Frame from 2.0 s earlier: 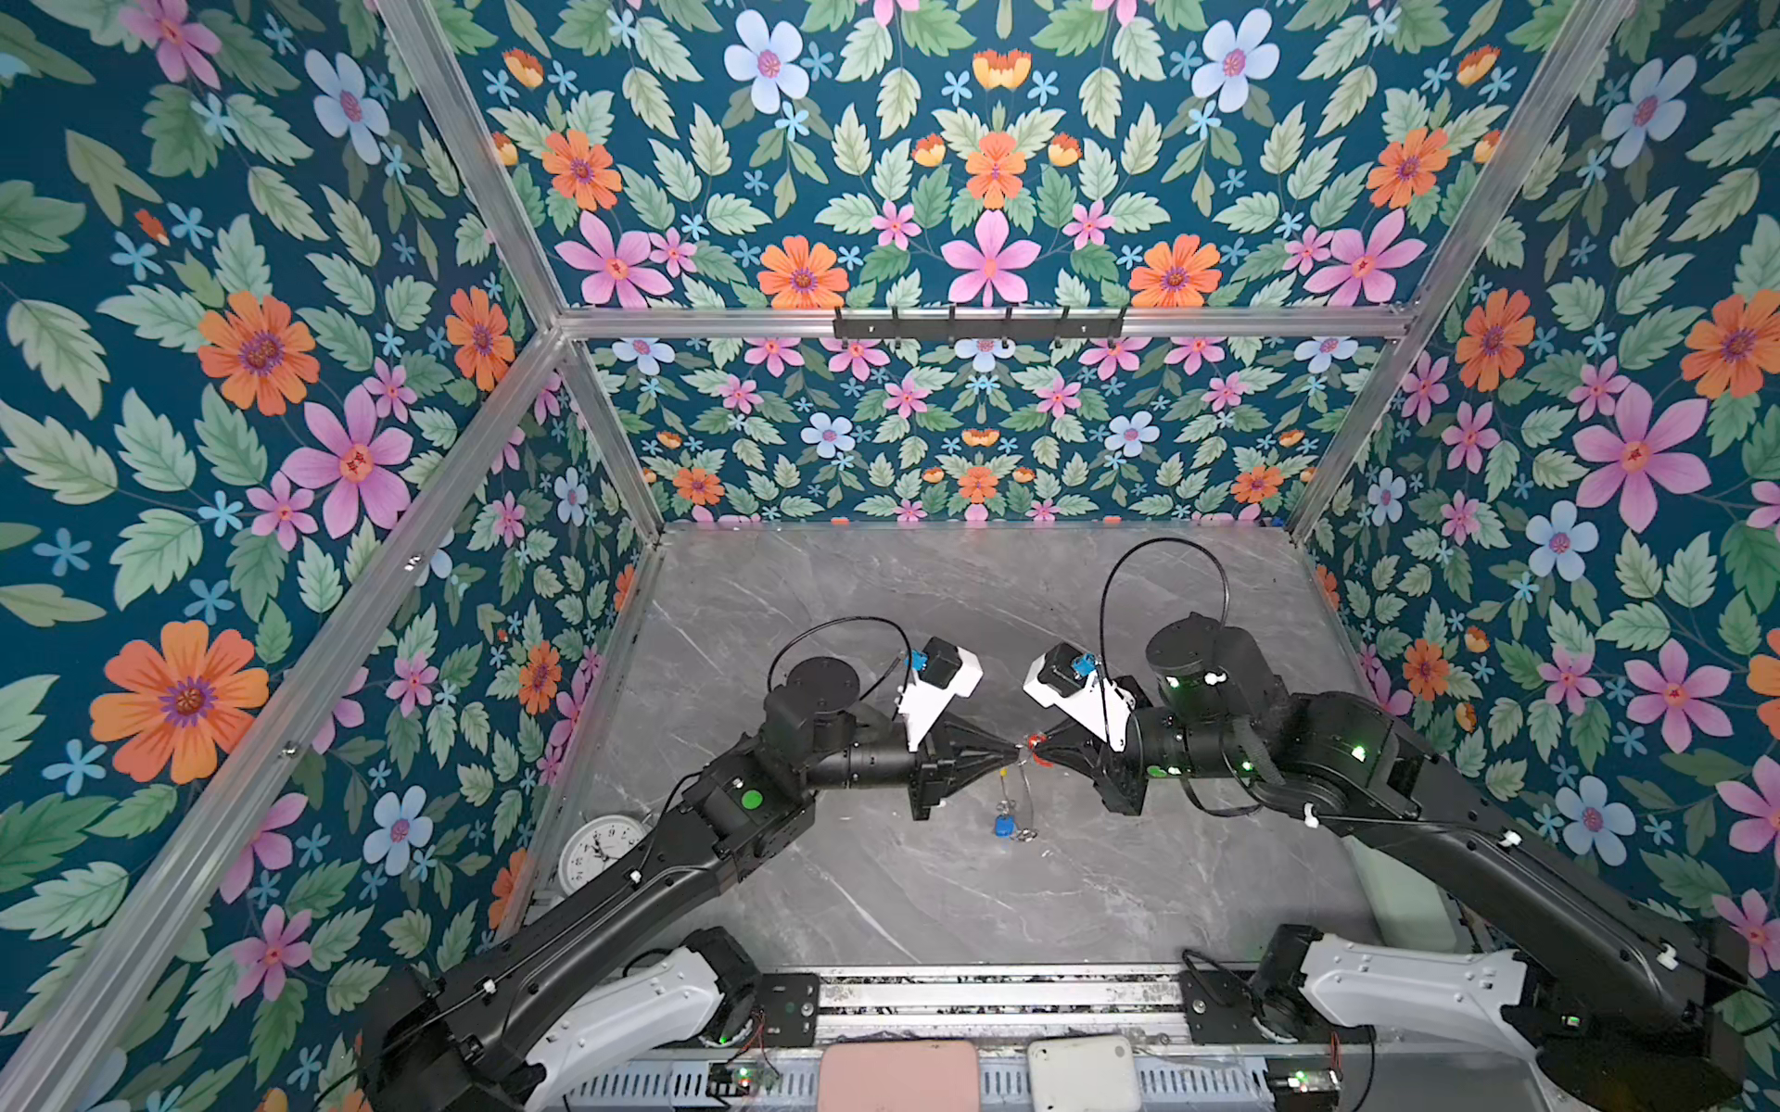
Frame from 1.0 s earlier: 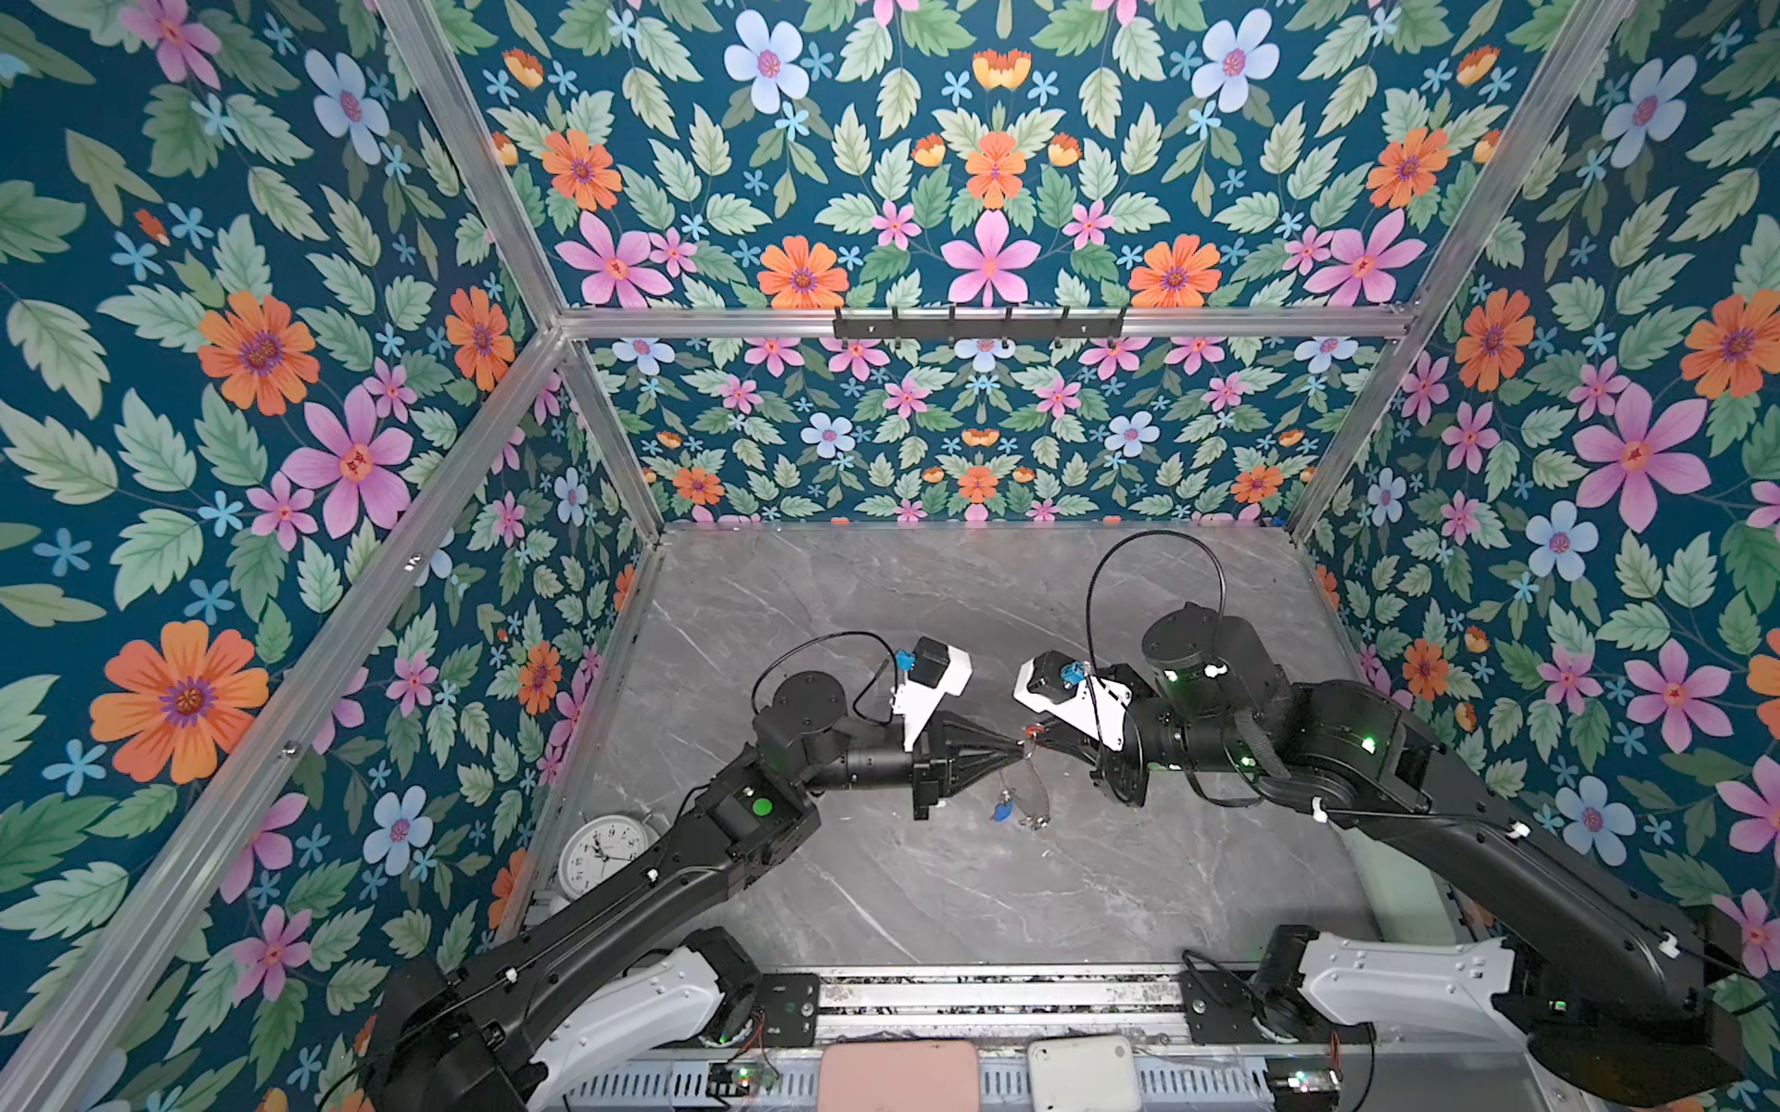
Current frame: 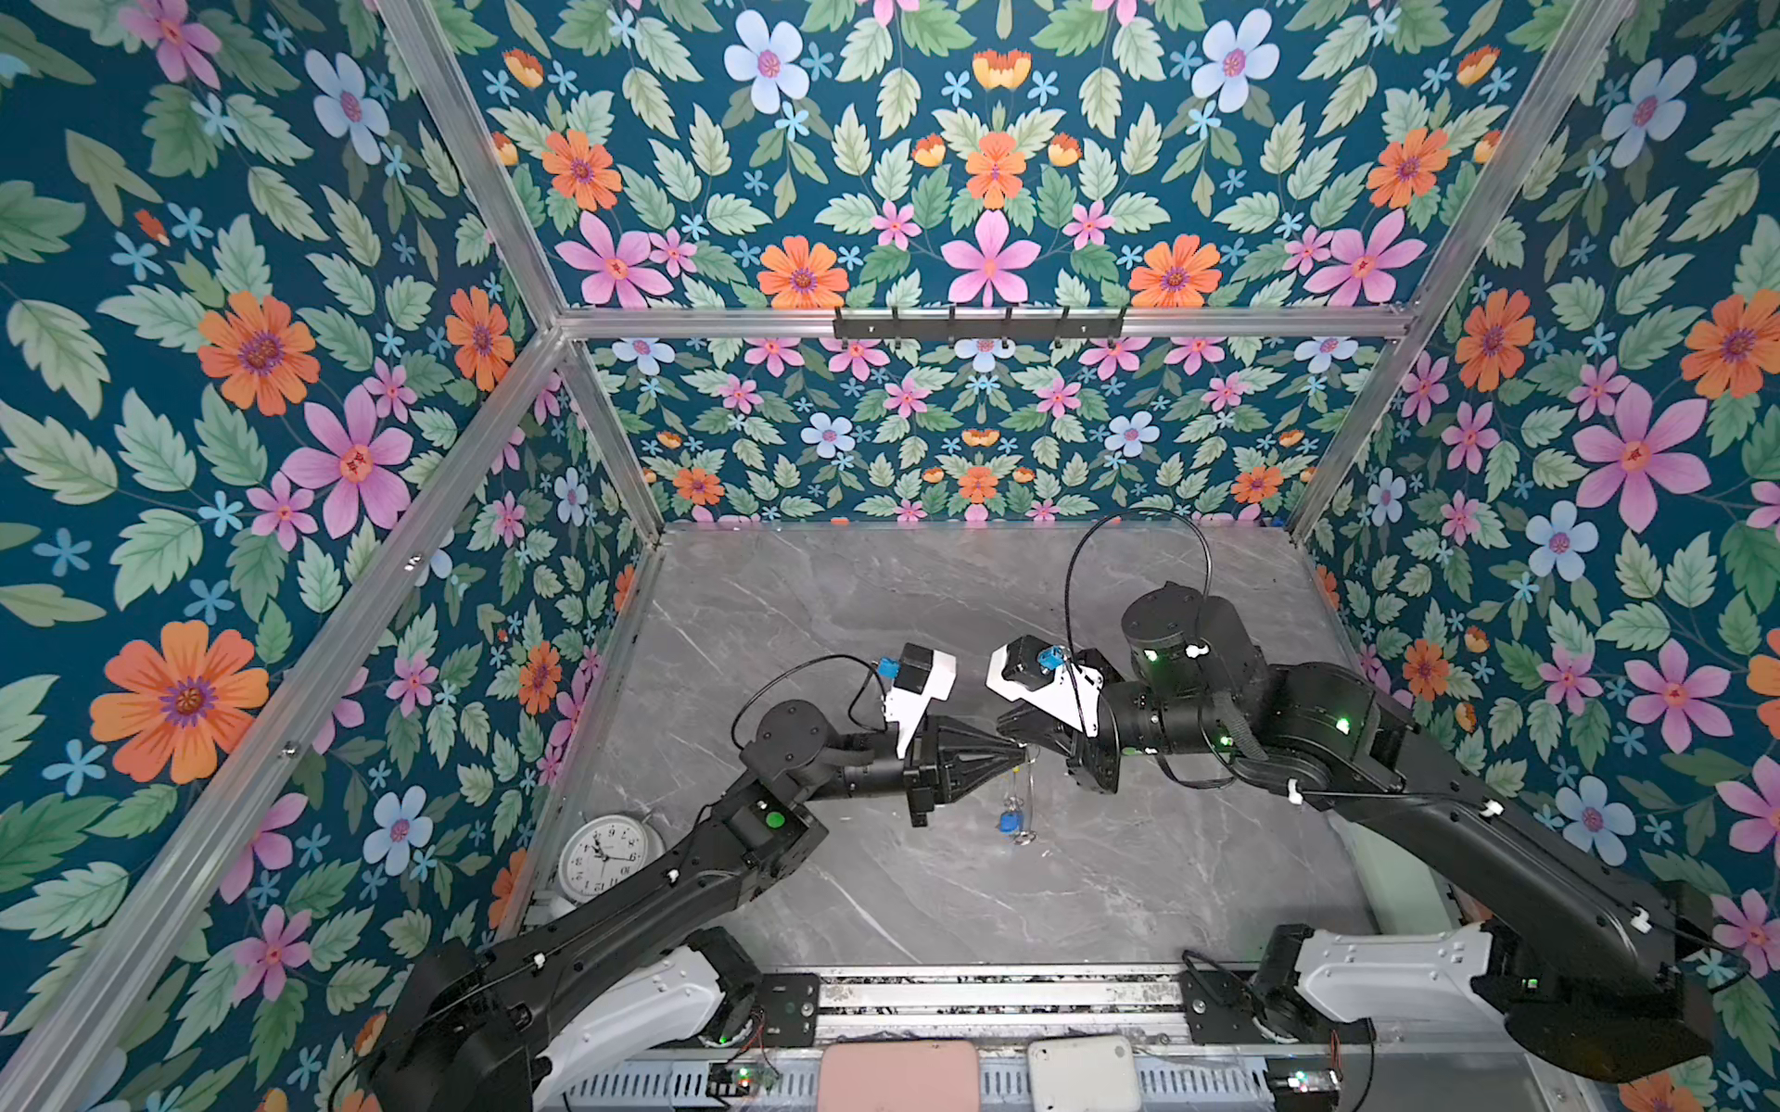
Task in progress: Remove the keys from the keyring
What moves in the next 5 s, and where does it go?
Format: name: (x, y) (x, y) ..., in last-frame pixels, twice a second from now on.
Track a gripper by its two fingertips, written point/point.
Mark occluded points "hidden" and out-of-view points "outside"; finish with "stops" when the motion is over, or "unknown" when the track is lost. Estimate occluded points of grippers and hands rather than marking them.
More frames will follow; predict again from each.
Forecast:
large metal keyring with yellow grip: (1023, 787) (1016, 776) (1011, 769) (996, 758) (995, 778) (996, 778) (992, 771) (990, 771) (989, 776) (1000, 770) (1021, 757)
robot's left gripper: (1025, 756)/(1025, 756) (1018, 747)/(1018, 748) (1009, 738)/(1009, 739) (1004, 730)/(1004, 731) (999, 739)/(999, 740) (996, 739)/(996, 740) (989, 739)/(989, 740) (985, 738)/(985, 739) (986, 738)/(986, 739) (986, 738)/(986, 739) (977, 719)/(980, 754)
robot's right gripper: (1002, 726)/(1002, 724) (981, 720)/(981, 718) (966, 716)/(967, 714) (937, 711)/(938, 710) (901, 746)/(907, 716) (1026, 703)/(1040, 671) (1013, 735)/(1014, 705) (1000, 736)/(999, 719) (995, 736)/(994, 723) (994, 731)/(994, 730) (1014, 726)/(1014, 724)

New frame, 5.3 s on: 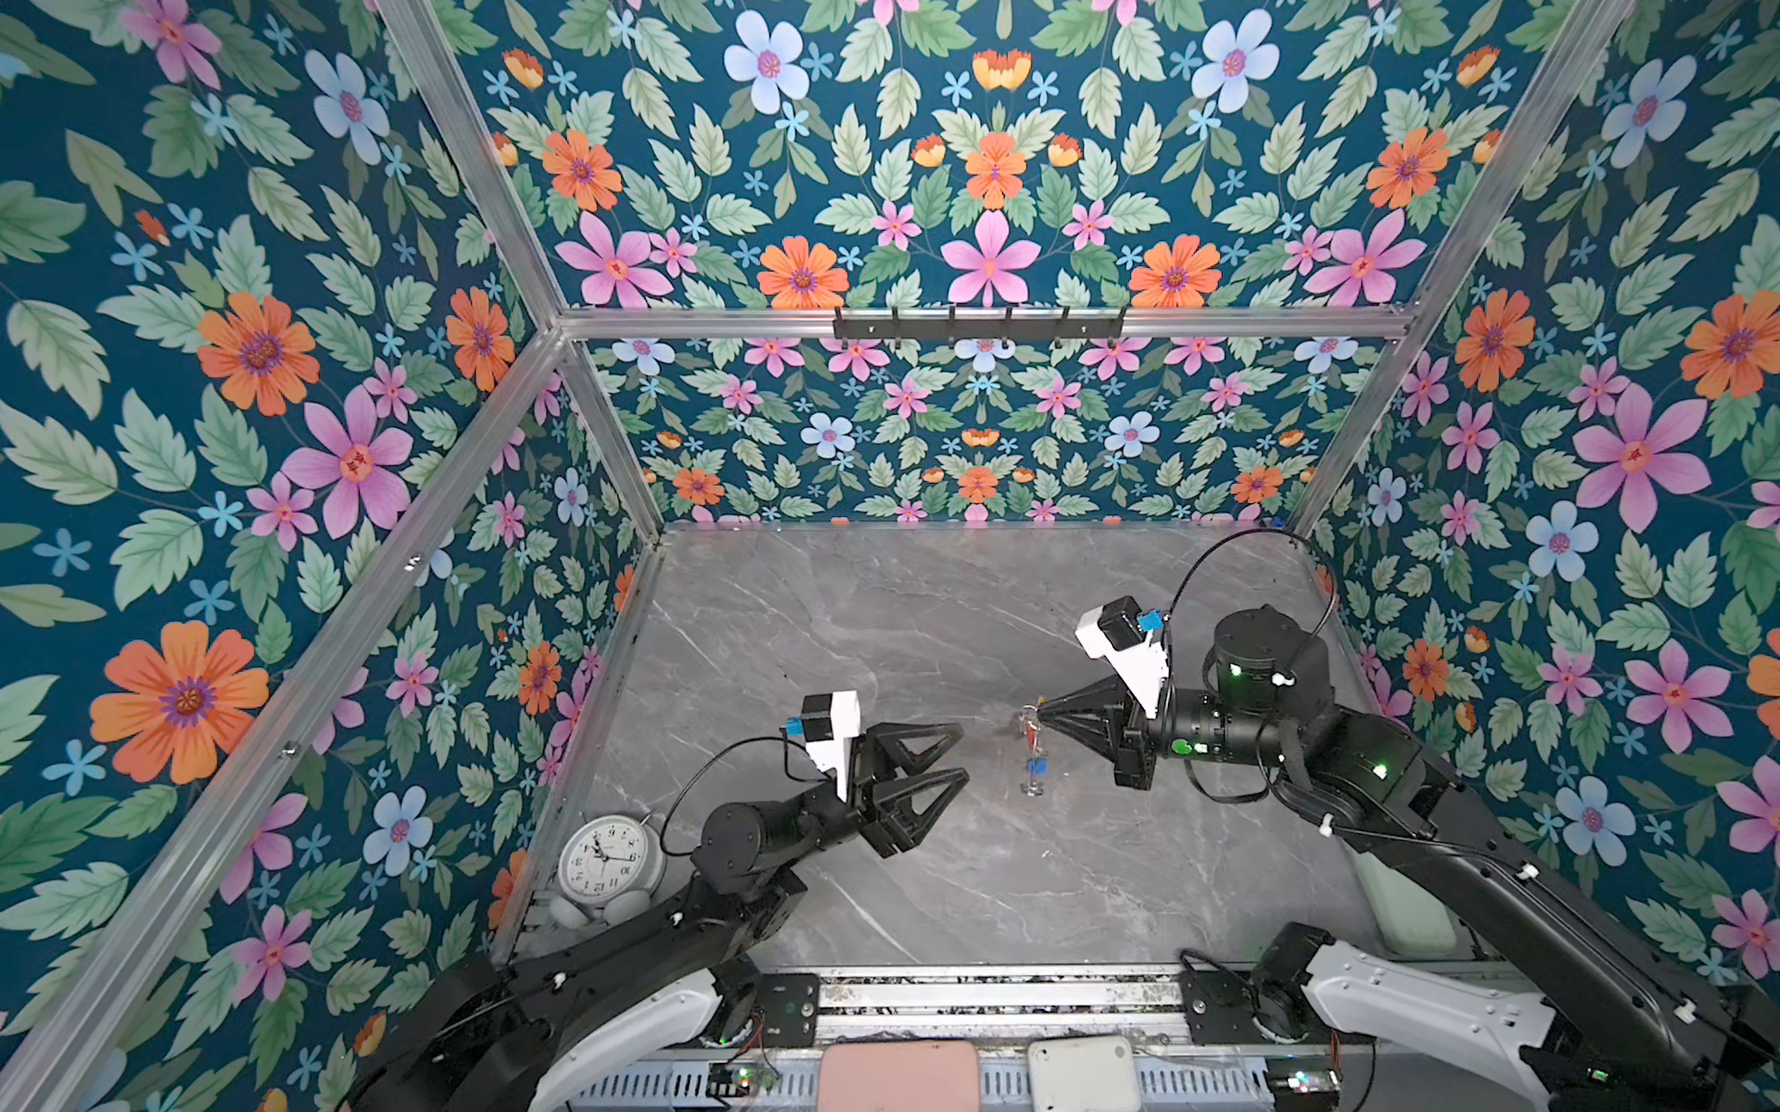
large metal keyring with yellow grip: (1035, 748) (1029, 777) (1019, 783) (1015, 787) (1017, 787) (1016, 789) (1012, 791) (1015, 791) (1014, 792) (1007, 784) (1007, 779)
red key: (1026, 734) (1031, 766) (1019, 781) (1012, 787) (1012, 785) (1010, 785) stops
blue key: (1035, 764) (1021, 828) (1011, 825) (1012, 809) (1012, 807) (1010, 811) stops
robot's left gripper: (958, 728)/(963, 770) (990, 720)/(1002, 746) (1011, 740)/(1019, 754) (1013, 752)/(1017, 760) (1012, 754)/(1013, 757) (1007, 754)/(1007, 756) (1003, 763)/(1004, 764) (989, 751)/(1000, 769) (982, 737)/(992, 770) (995, 739)/(998, 759) (1001, 745)/(1002, 755)
robot's right gripper: (1040, 713)/(1041, 712) (1045, 738)/(1045, 737) (1036, 756)/(1036, 755) (1024, 756)/(1024, 755) (1024, 754)/(1025, 753) (1027, 753)/(1027, 752) (1020, 754)/(1021, 753) (1019, 757)/(1020, 755) (1021, 759)/(1021, 758) (1016, 747)/(1016, 746) (1012, 740)/(1012, 739)

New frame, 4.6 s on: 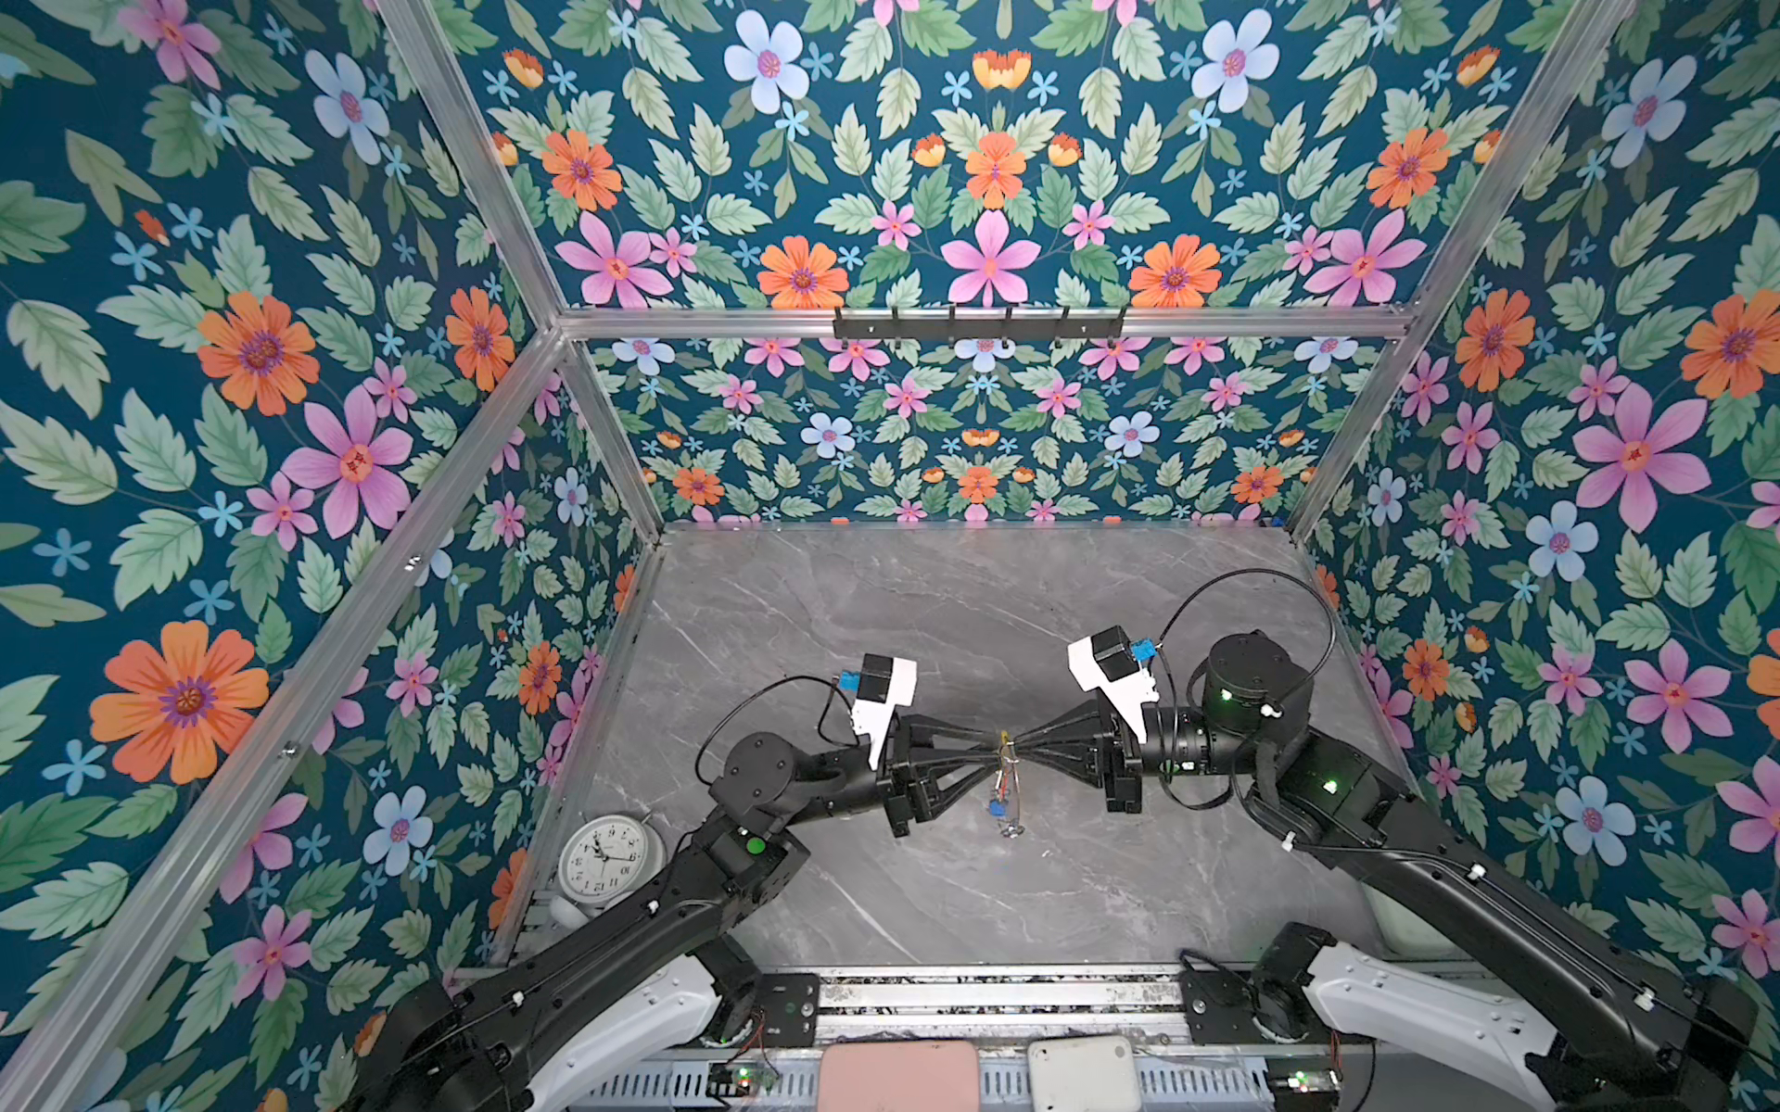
robot's right gripper: (1016, 746)/(1016, 745) (1011, 740)/(1012, 739) (1012, 743)/(1015, 718) (1026, 722)/(1033, 699) (1015, 752)/(1017, 725) (1002, 758)/(1001, 740) (998, 754)/(998, 751) (1003, 756)/(1003, 755) stops

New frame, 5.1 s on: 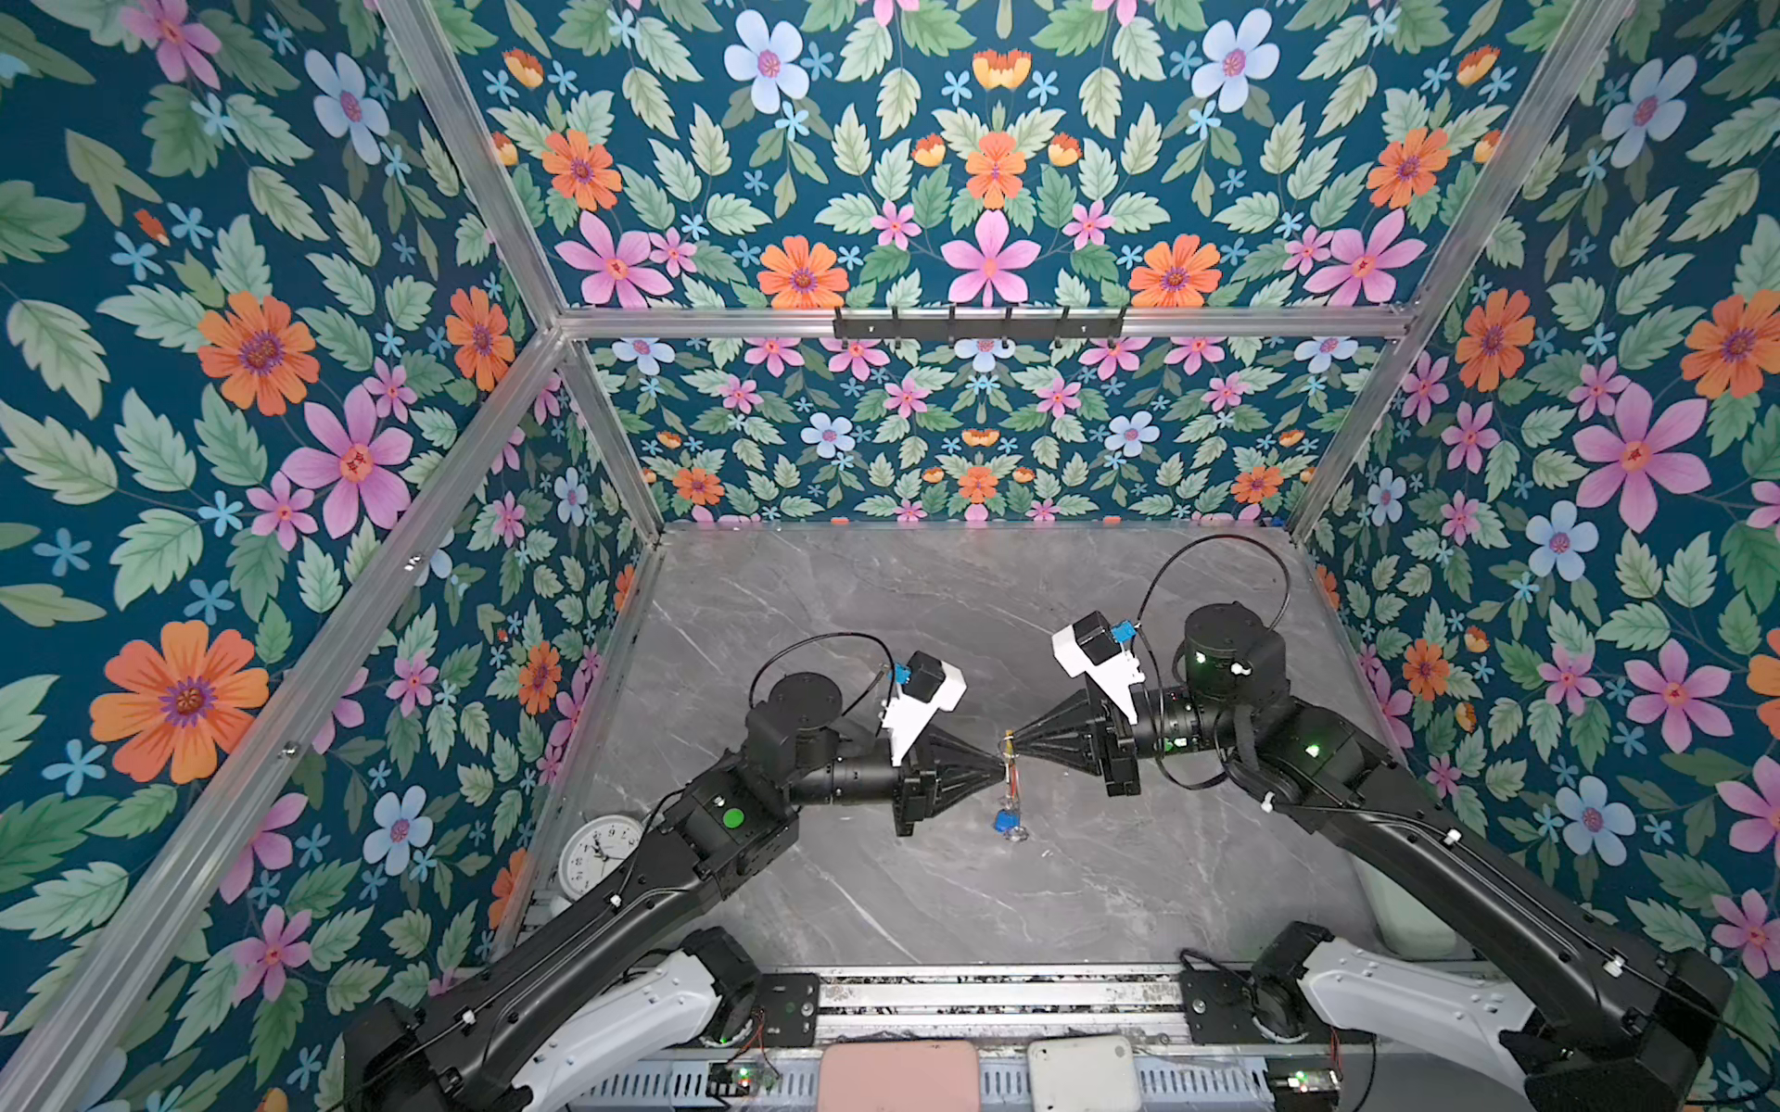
blue key: (1004, 817) (1004, 817) (1005, 816) (991, 805) (992, 801) (991, 795) (988, 790) (1003, 826) (968, 839) stops
robot's left gripper: (1002, 766)/(1005, 773) (989, 763)/(996, 784) (984, 727)/(998, 765) (1003, 724)/(1009, 744) (1008, 735)/(1008, 737) (1006, 726)/(1007, 727) (997, 734)/(998, 735) (1008, 768)/(1008, 769) stops

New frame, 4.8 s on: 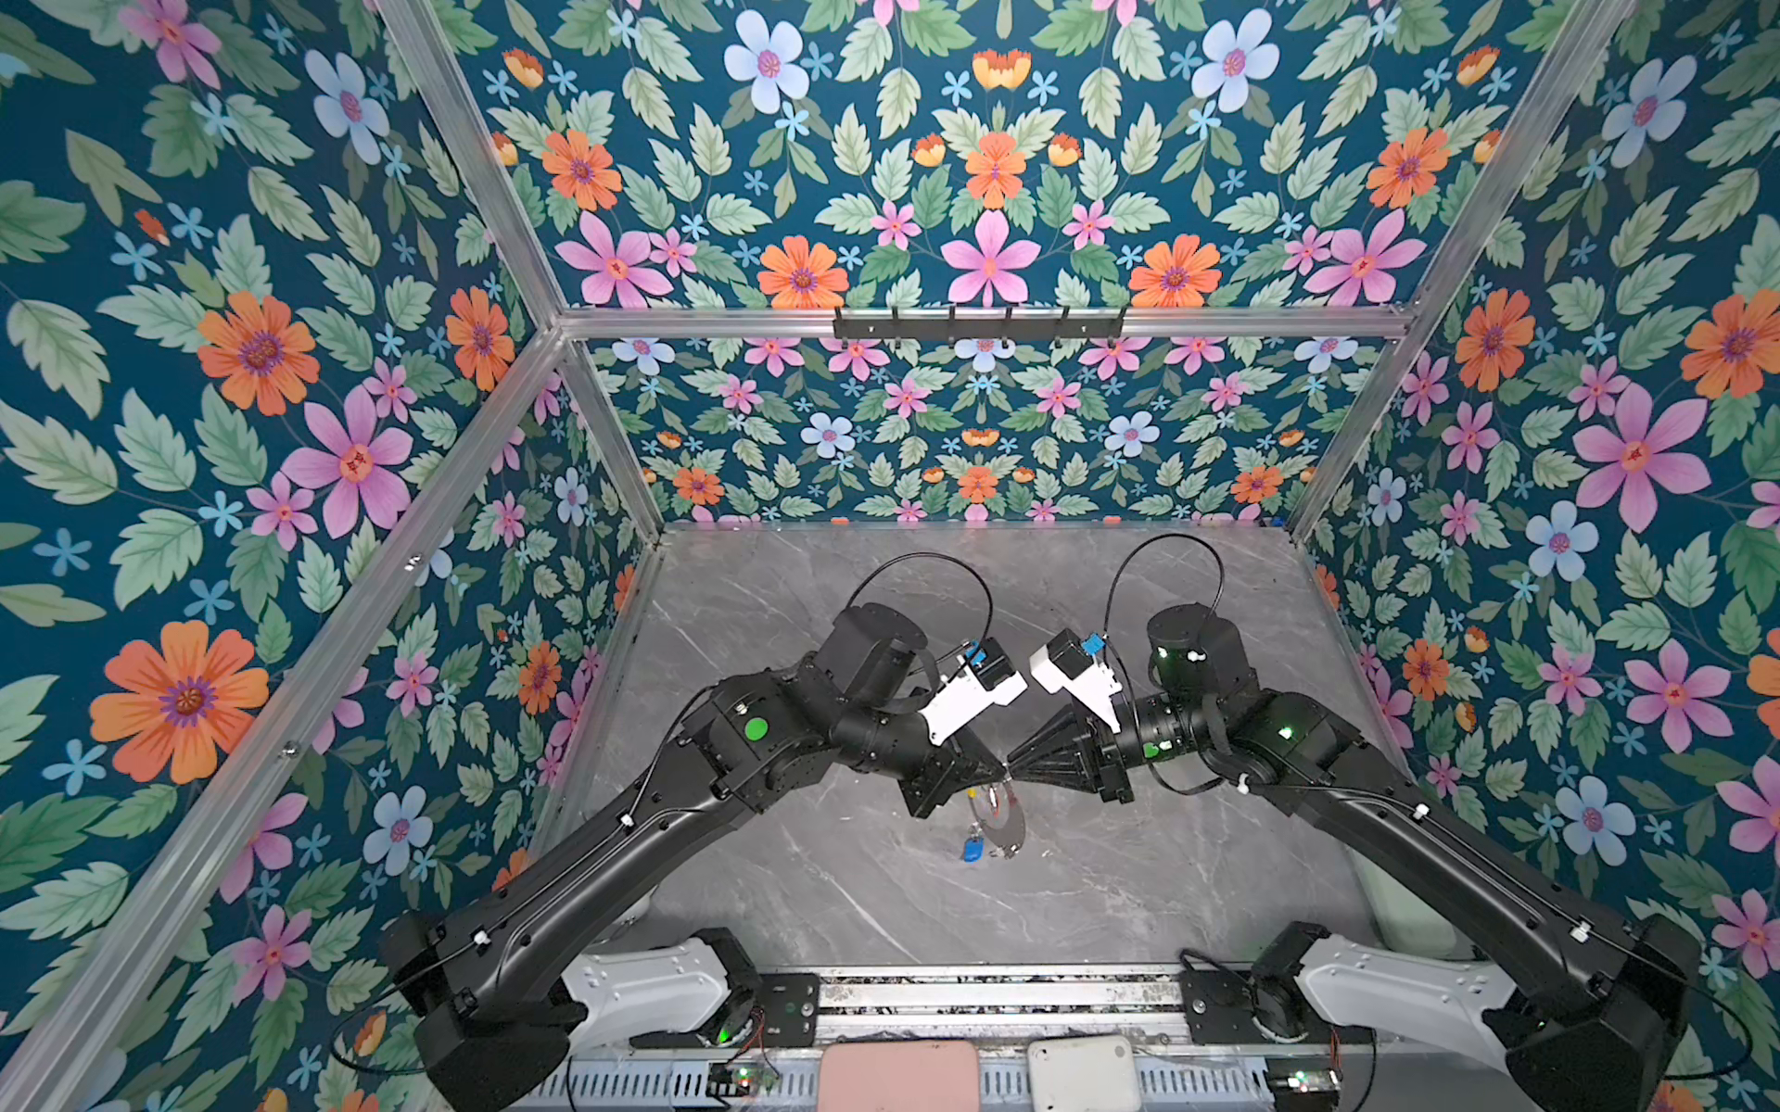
large metal keyring with yellow grip: (998, 809) (1001, 812) (1004, 801) (1006, 789) stops
red key: (990, 795) (993, 801) (996, 798) (999, 786) (1003, 784) (1005, 785) (1007, 781) (1010, 779) (1012, 777) (998, 776) (951, 778)
blue key: (973, 845) (979, 828) (1010, 826) (1008, 820) (1005, 822) (1007, 826) (1012, 826) (1025, 817) (1006, 822) stops
robot's left gripper: (1006, 777)/(1007, 778) (1007, 778)/(1008, 779) (1001, 758)/(1010, 775) (968, 746)/(984, 775) (981, 750)/(995, 782) (998, 753)/(1006, 774) (1004, 764)/(1005, 766) (1005, 766)/(1006, 767) (1015, 766)/(1015, 767) (993, 765)/(993, 766) (961, 756)/(962, 756)
robot's right gripper: (1010, 770)/(1010, 762) (1008, 777)/(1008, 775) (1006, 769)/(1006, 768) (1009, 758)/(1009, 757) (1019, 755)/(1019, 753) (1019, 754)/(1019, 753) (1020, 754)/(1020, 753) (1020, 754)/(1020, 753) (1019, 752)/(1019, 751) (1030, 747)/(1030, 746) (1039, 745)/(1039, 744)

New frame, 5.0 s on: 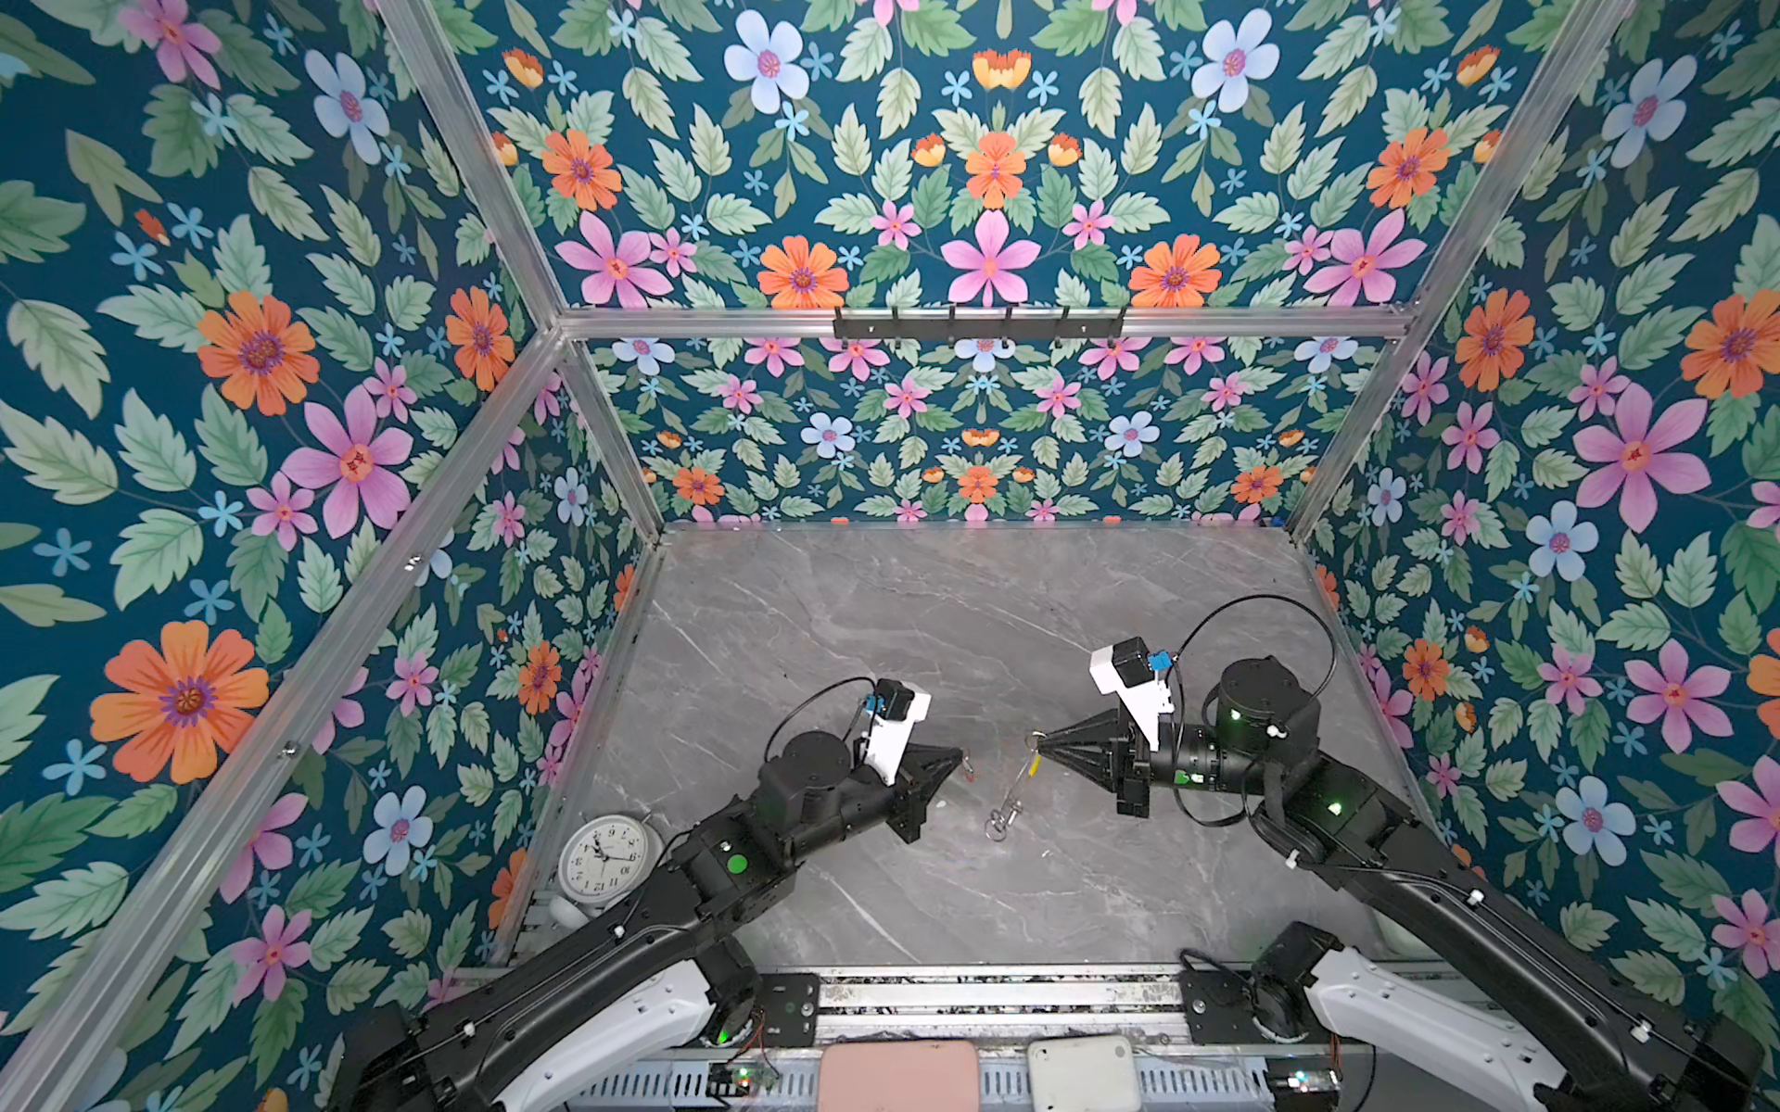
large metal keyring with yellow grip: (1015, 784) (1023, 770) (1011, 762) (999, 753) (987, 745) (984, 750) (979, 756) (975, 717) (973, 700) stops
red key: (951, 778) (912, 792) (909, 790) (907, 789) (904, 787) hidden hidden (898, 781) stops
blue key: (998, 820) (1007, 801) (997, 795) (986, 790) (976, 784) (973, 794) (1004, 803) (981, 783) (987, 775) (1007, 773) (1001, 763)
robot's left gripper: (961, 756)/(962, 756) (900, 772)/(901, 772) (870, 767)/(901, 765) (910, 710)/(940, 722) (952, 715)/(988, 751) (957, 720)/(986, 746) (975, 734)/(976, 735) (967, 698)/(968, 698) (963, 674)/(963, 674) stops
robot's right gripper: (1039, 745)/(1039, 744) (1042, 746)/(1042, 745) (1043, 746)/(1043, 745) (1033, 727)/(1034, 726) (1002, 709)/(1003, 708) (984, 707)/(985, 707) (981, 703)/(982, 702) (1011, 732)/(1030, 711) (1002, 756)/(1022, 733) (1000, 748)/(1006, 741) (1001, 748)/(1002, 747)

